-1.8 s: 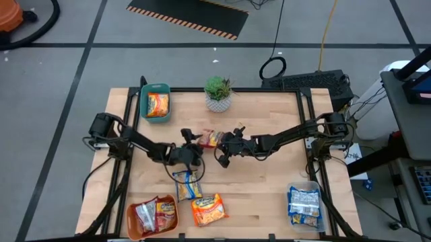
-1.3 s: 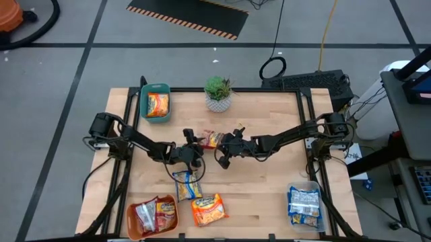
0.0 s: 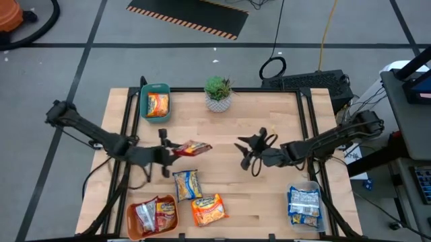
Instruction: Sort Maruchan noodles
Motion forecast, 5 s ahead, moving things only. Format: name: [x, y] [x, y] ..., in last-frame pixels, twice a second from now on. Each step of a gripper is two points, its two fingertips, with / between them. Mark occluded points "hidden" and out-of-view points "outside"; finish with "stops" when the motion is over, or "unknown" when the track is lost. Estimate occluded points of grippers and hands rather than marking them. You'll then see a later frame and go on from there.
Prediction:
red noodle packet: [192, 149] [170, 174] [149, 199] [135, 214] [133, 215] [133, 217] [134, 218] [139, 218] [147, 216] [155, 215] [159, 214]
robot's left gripper: [186, 147]/[186, 153] [167, 175]/[165, 180] [146, 199]/[143, 202] [131, 210]/[127, 212] [131, 210]/[127, 213] [134, 213]/[130, 216] [138, 213]/[134, 214] [141, 210]/[137, 211] [150, 206]/[146, 208] [152, 209]/[148, 211] [157, 206]/[153, 209]

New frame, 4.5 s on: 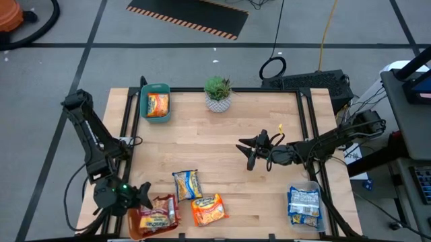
red noodle packet: [155, 215] [159, 214] [164, 212] [165, 214] [165, 217] stops
orange plastic bin: [153, 218] [157, 217] [160, 217] stops
robot's left gripper: [152, 209]/[148, 211] [157, 206]/[153, 209] [162, 207]/[159, 211] [164, 202]/[161, 208] [161, 204]/[153, 216] [163, 187]/[162, 205] [166, 157]/[168, 170] [167, 140]/[168, 144] stops
robot's right gripper: [236, 144]/[239, 140] [236, 144]/[239, 140] [236, 145]/[239, 140] [236, 146]/[238, 141] [236, 146]/[239, 142] [235, 149]/[237, 144] [226, 168]/[227, 162] [214, 189]/[214, 183] [214, 191]/[215, 182] [218, 195]/[220, 186] [216, 202]/[218, 195]

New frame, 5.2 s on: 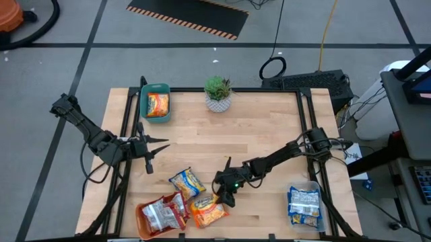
orange noodle packet: [209, 210] [209, 210] [208, 196] [220, 167] [221, 176] [221, 180] [221, 180] [221, 180] [219, 180] [215, 179] [213, 164]
robot's left gripper: [169, 140]/[170, 145] [169, 140]/[170, 145] [169, 136]/[170, 141] [166, 130]/[168, 134] [177, 140]/[178, 148] [180, 135]/[183, 144] [181, 136]/[183, 146] [181, 136]/[183, 146] [181, 136]/[183, 146] [181, 136]/[183, 146] [180, 129]/[183, 138]
robot's right gripper: [216, 202]/[217, 195] [215, 197]/[215, 197] [213, 187]/[213, 187] [219, 166]/[219, 166] [219, 159]/[219, 159] [234, 185]/[235, 180] [241, 181]/[241, 169] [238, 181]/[239, 173] [233, 184]/[233, 177] [229, 179]/[229, 178] [228, 164]/[228, 163]

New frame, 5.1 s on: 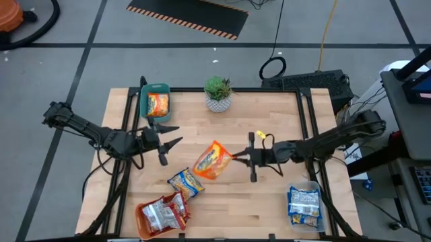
orange noodle packet: [213, 160] [213, 154] [213, 148] [213, 145] [214, 145] [214, 144] [213, 143] [213, 144] [191, 137] [177, 120] [163, 96]
robot's left gripper: [180, 128]/[183, 137] [178, 131]/[181, 141] [181, 143]/[180, 154] [193, 140]/[193, 161] [202, 134]/[204, 154] [206, 134]/[208, 151] [206, 138]/[208, 147] [206, 141]/[206, 147] [188, 131]/[188, 136] [173, 111]/[174, 115] [156, 84]/[159, 86]
robot's right gripper: [229, 158]/[229, 158] [226, 145]/[226, 145] [229, 138]/[229, 138] [228, 139]/[228, 139] [228, 139]/[228, 138] [226, 138]/[226, 138] [226, 137]/[226, 137] [227, 138]/[229, 134] [239, 136]/[243, 129] [242, 141]/[246, 133] [242, 141]/[246, 133]

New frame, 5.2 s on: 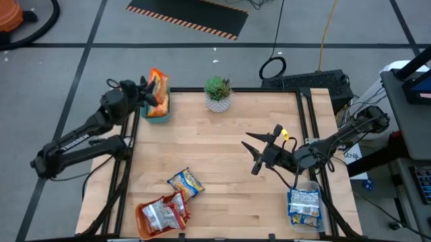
orange noodle packet: [158, 86] [156, 93] [156, 98] [157, 101] [156, 102] stops
robot's left gripper: [153, 82]/[155, 82] [151, 89]/[153, 89] [151, 95]/[154, 95] [151, 97]/[156, 98] [149, 92]/[157, 94] [158, 105]/[165, 111] [165, 110]/[171, 117] [166, 112]/[172, 120] [168, 113]/[172, 121] stops
robot's right gripper: [242, 141]/[246, 133] [242, 144]/[246, 136] [242, 144]/[246, 136] [242, 144]/[246, 136] [241, 145]/[245, 137] [231, 153]/[233, 144] [209, 172]/[210, 165] [207, 185]/[208, 175] [207, 193]/[208, 181] [202, 197]/[203, 186] [200, 191]/[201, 184]

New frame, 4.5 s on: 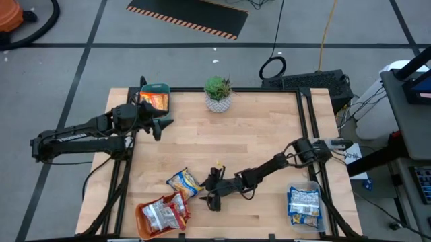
blue noodle packet: [185, 184] [188, 180] [191, 177] [194, 173] [199, 161] [206, 152] [213, 155] [214, 155] [207, 155] stops
robot's left gripper: [169, 112]/[174, 120] [170, 113]/[174, 122] [170, 114]/[174, 123] [170, 117]/[174, 126] [175, 124]/[176, 133] [188, 141]/[187, 153] [202, 145]/[200, 163] [206, 142]/[205, 162] [206, 144]/[204, 164] [206, 150]/[204, 164] [206, 154]/[204, 161]
robot's right gripper: [202, 197]/[203, 186] [200, 191]/[201, 184] [199, 183]/[199, 183] [203, 165]/[203, 165] [209, 145]/[209, 145] [212, 145]/[212, 145] [223, 150]/[223, 150] [224, 148]/[224, 148] [216, 148]/[216, 148] stops

